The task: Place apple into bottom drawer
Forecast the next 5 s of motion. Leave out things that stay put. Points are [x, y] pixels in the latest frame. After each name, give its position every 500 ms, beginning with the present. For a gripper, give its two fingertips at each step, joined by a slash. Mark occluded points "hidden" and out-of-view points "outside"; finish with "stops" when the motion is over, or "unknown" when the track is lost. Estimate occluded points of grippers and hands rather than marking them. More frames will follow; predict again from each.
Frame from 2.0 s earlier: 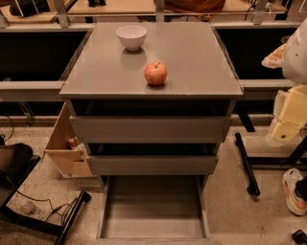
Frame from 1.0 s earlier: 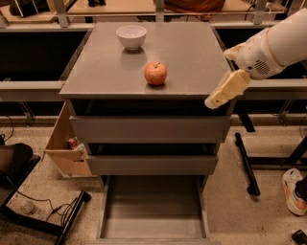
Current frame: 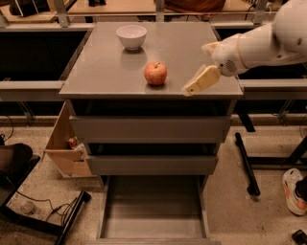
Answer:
red apple: [155, 74] [155, 74] [155, 74] [155, 74] [154, 74] [154, 74] [158, 69] [172, 74] [186, 98] [187, 114] [179, 131]
robot gripper: [185, 91]/[202, 48] [169, 89]/[184, 49] [156, 88]/[171, 51] [151, 83]/[159, 61] [149, 81]/[154, 64] [149, 81]/[154, 64] [152, 77]/[158, 57] [164, 83]/[172, 60] [177, 108]/[186, 82] [178, 125]/[188, 99] [171, 141]/[180, 117]

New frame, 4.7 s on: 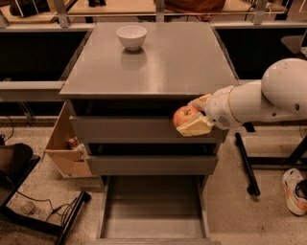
red apple: [187, 120] [175, 136] [168, 160] [169, 176] [168, 181] [158, 185] [153, 188] [153, 192] [150, 199] [146, 205] [145, 207]
robot gripper: [178, 130]/[188, 104] [168, 147]/[176, 123] [162, 170]/[169, 147] [163, 185]/[169, 163] [163, 190]/[168, 169] [153, 194]/[159, 174] [149, 195]/[154, 178] [149, 200]/[154, 183] [146, 206]/[151, 189] [143, 212]/[147, 195] [142, 215]/[144, 198]

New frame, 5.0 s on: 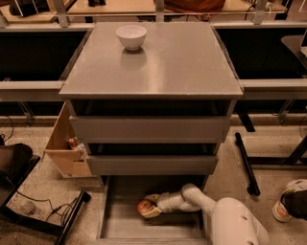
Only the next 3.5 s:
robot gripper: [142, 215]/[144, 198] [142, 215]/[145, 197] [142, 215]/[145, 197] [145, 220]/[148, 193] [147, 224]/[150, 189] [151, 226]/[152, 189] [161, 232]/[159, 191] [172, 229]/[173, 186]

